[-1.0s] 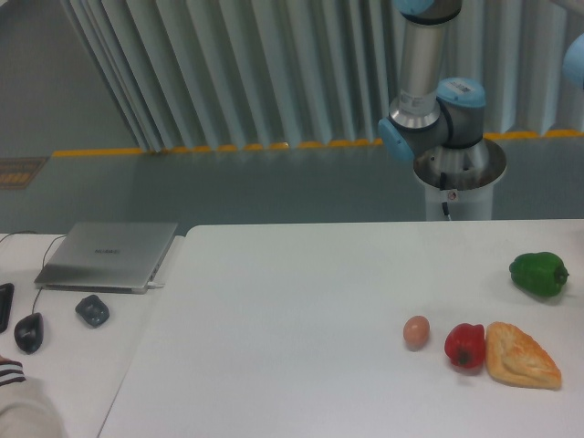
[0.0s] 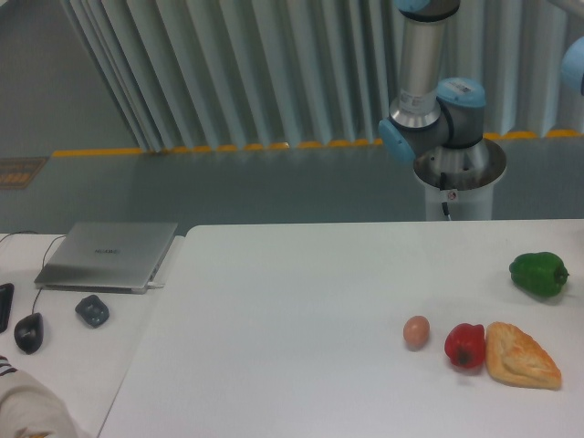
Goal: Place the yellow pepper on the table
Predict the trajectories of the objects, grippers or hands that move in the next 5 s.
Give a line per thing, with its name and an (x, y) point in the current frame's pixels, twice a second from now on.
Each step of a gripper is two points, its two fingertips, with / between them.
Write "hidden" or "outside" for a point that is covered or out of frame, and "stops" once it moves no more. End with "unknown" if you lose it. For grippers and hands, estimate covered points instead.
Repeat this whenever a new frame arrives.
gripper: outside outside outside outside outside outside outside outside outside outside outside/(580, 295)

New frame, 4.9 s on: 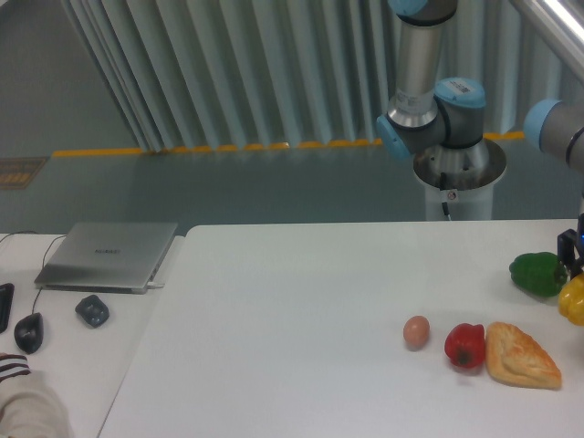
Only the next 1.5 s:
yellow bell pepper: (580, 300) (573, 317) (567, 325) (566, 324)
gripper: outside/(582, 293) outside/(569, 292) outside/(561, 292) outside/(579, 276)

